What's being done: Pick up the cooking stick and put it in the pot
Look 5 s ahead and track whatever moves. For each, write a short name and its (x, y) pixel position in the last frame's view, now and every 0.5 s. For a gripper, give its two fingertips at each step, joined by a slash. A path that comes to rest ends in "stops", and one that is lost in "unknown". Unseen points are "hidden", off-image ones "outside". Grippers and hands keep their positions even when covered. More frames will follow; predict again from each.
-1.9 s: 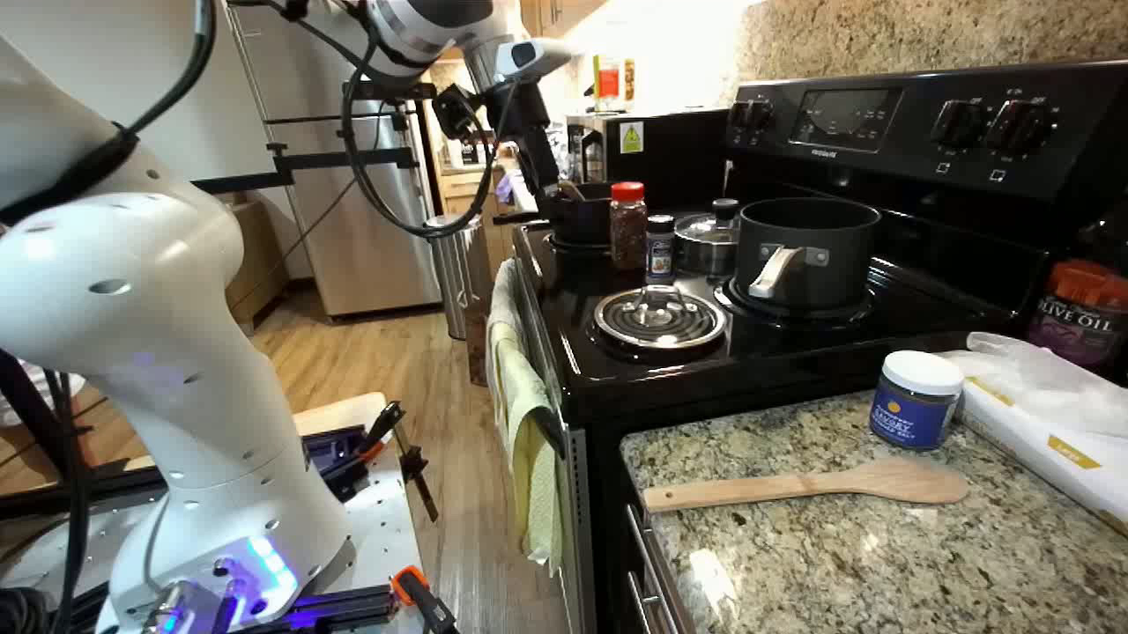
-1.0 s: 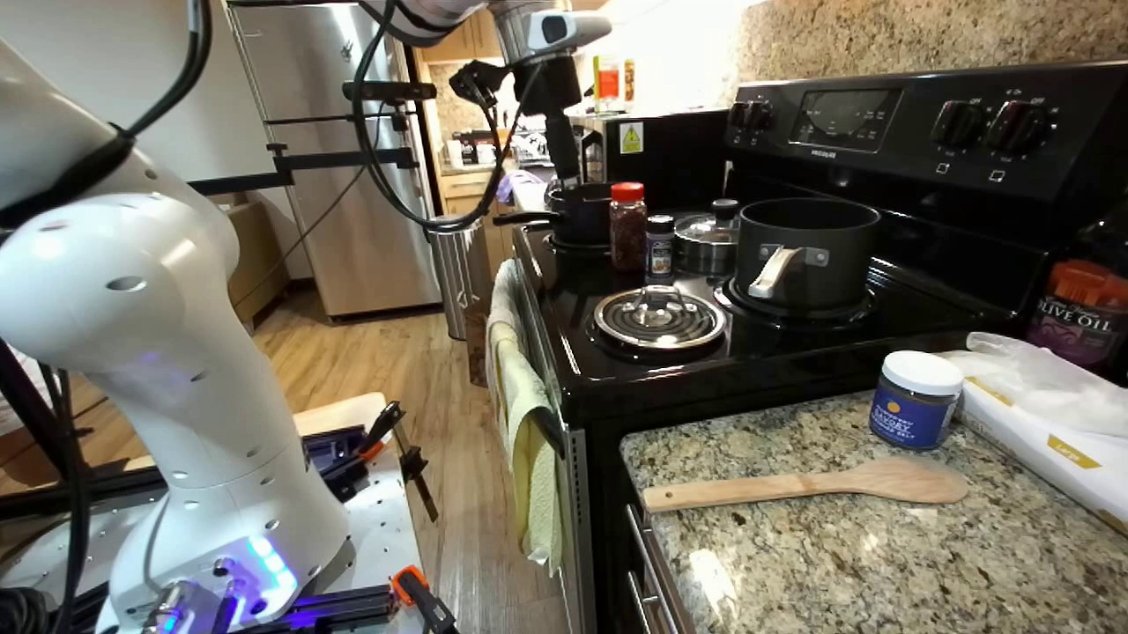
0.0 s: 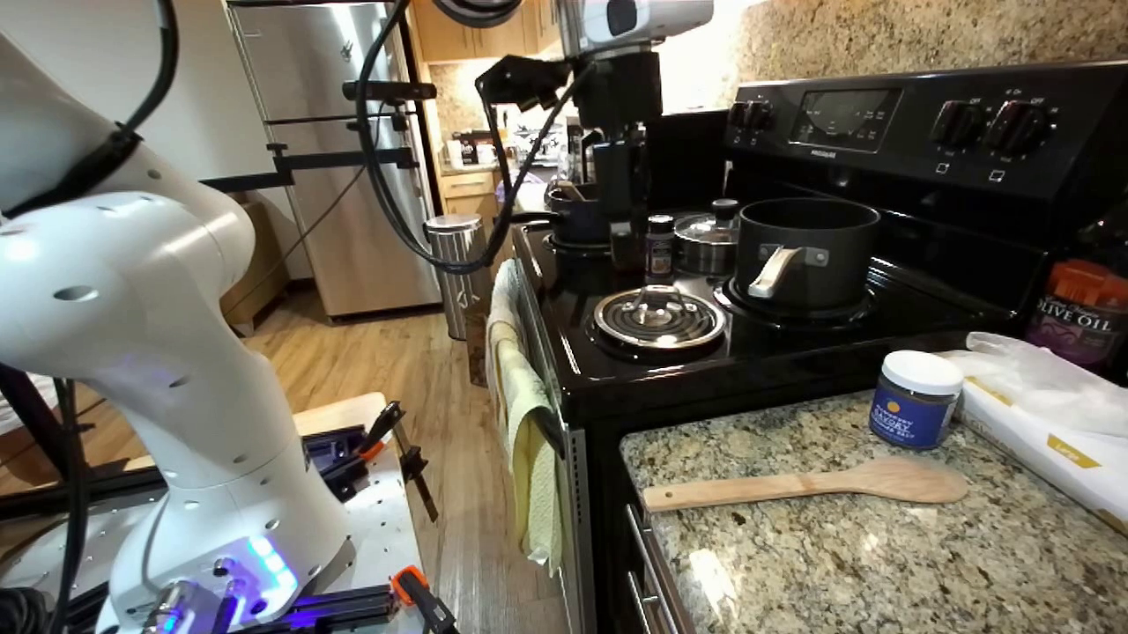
gripper: (627, 258)/(640, 235) (624, 273)/(641, 248) (643, 301)/(651, 270) (681, 392)/(673, 342) (677, 414)/(665, 359) (681, 422)/(668, 368) (726, 453)/(706, 396) (765, 480)/(743, 416) (764, 507)/(744, 438) (770, 528)/(749, 458) (781, 515)/(767, 475)

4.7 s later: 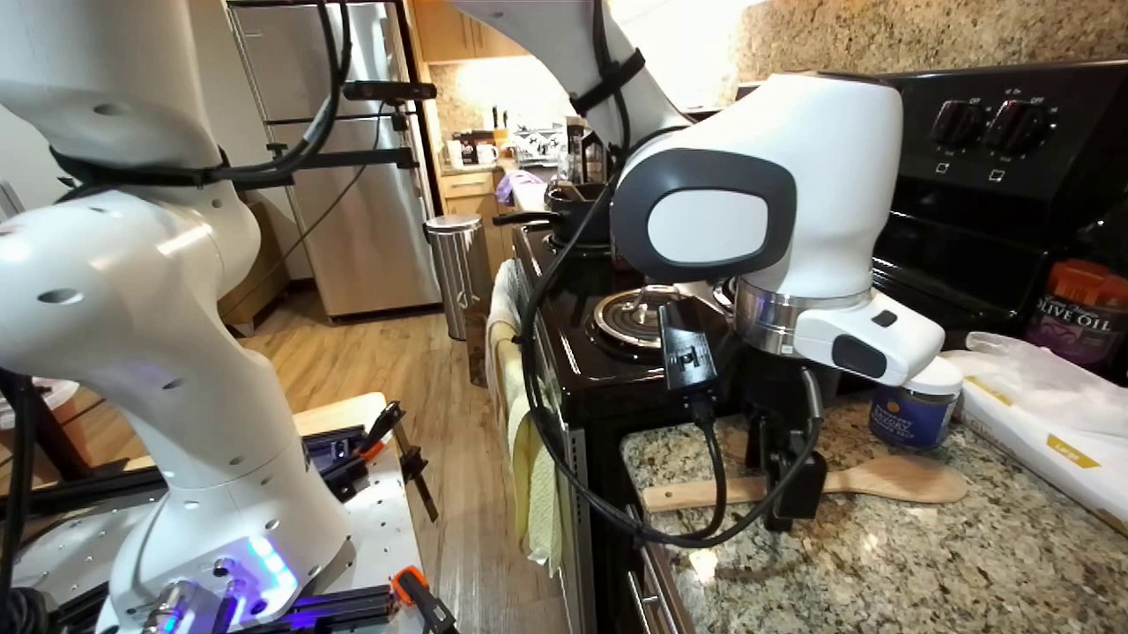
wooden spoon: (809, 484) (806, 470) (803, 457) (781, 433) (701, 370) (719, 303) (715, 203) (714, 178) (717, 154) (740, 165) (748, 173)
gripper: (776, 526)/(757, 468) (783, 507)/(775, 484) (777, 503)/(771, 483) (725, 436)/(722, 414) (657, 393)/(655, 373) (693, 314)/(686, 300) (705, 195)/(691, 191) (710, 190)/(695, 186) (703, 161)/(688, 159) (742, 168)/(726, 168) (755, 177)/(738, 176)

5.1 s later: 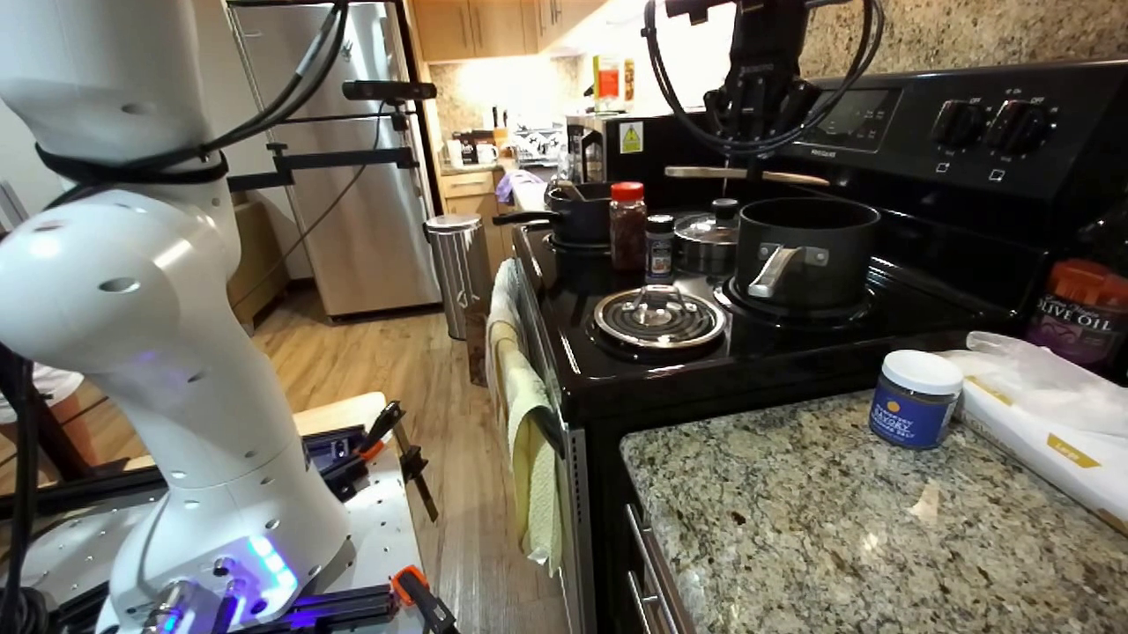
wooden spoon: (749, 174) (765, 192) (768, 200) (765, 211) (774, 225) (782, 230) stops
gripper: (752, 181)/(736, 180) (764, 202)/(748, 201) (781, 196)/(764, 196) (764, 215)/(747, 214) (777, 224)/(759, 223) (815, 210)/(769, 212) (856, 165)/(788, 170) (845, 114)/(769, 126) (778, 106)/(701, 118) (713, 99)/(637, 103) (680, 100)/(621, 99)

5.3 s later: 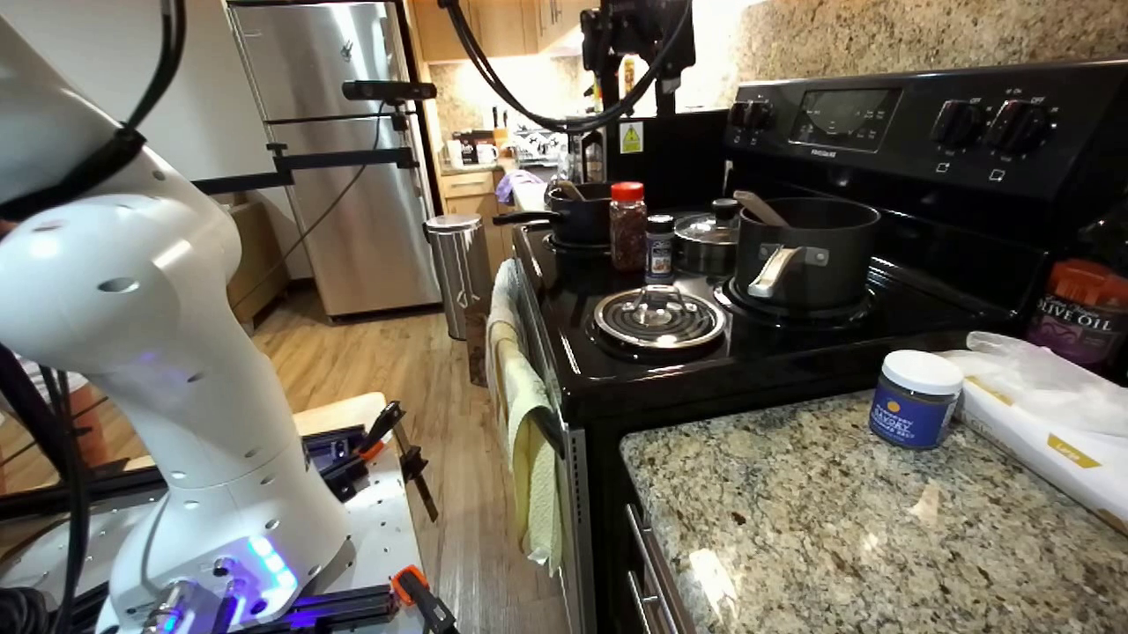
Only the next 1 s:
gripper: (663, 119)/(615, 114) (640, 143)/(606, 135) (629, 163)/(599, 152)

